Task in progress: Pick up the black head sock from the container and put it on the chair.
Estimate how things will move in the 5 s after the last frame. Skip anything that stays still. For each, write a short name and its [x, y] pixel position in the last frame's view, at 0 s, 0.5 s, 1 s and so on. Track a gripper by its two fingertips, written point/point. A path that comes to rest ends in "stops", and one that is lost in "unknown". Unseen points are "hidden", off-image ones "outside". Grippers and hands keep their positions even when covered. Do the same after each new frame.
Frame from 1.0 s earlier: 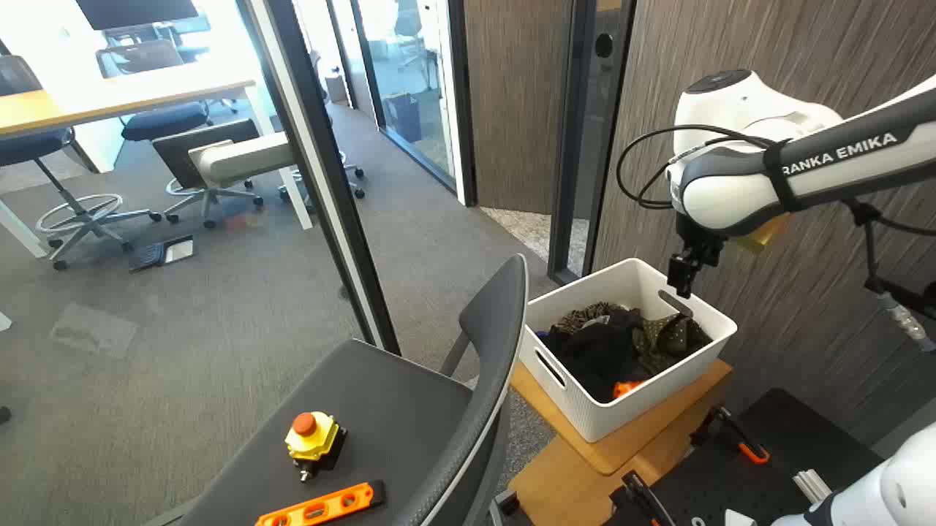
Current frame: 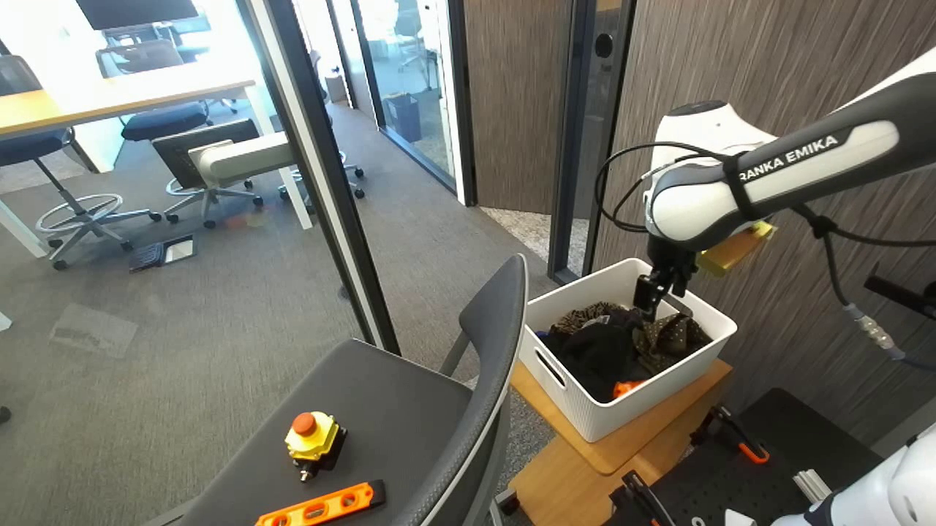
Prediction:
black head sock: [592, 357] [592, 357] [592, 357] [592, 357] [591, 358] [584, 357] [578, 348] [578, 313] [565, 303] [551, 294] [535, 292]
gripper: [676, 295]/[649, 319] [638, 326]/[604, 339] [616, 345]/[579, 351] [606, 354]/[573, 357] [592, 358]/[580, 359] [578, 356]/[573, 355] [575, 325]/[570, 325] [575, 280]/[570, 282] [566, 244]/[563, 249] [580, 233]/[579, 240] [507, 247]/[507, 255]

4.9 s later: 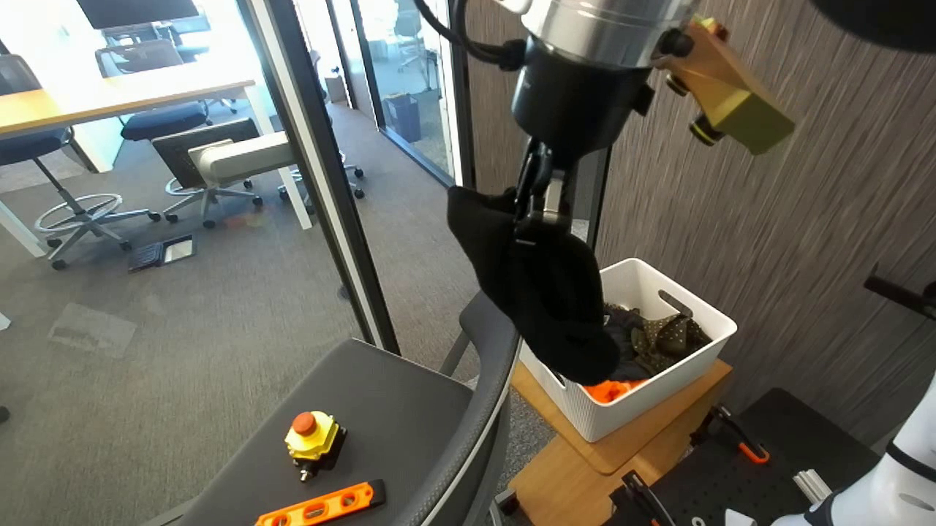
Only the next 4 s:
black head sock: [540, 286] [505, 326] [502, 345] [515, 355] [521, 359] stops
gripper: [520, 240]/[520, 248] [452, 291]/[453, 299] [439, 302]/[440, 309] [435, 275]/[442, 314] [458, 234]/[464, 281] [560, 160]/[556, 198] [639, 194]/[619, 227] [733, 222]/[701, 255] [806, 224]/[770, 255]

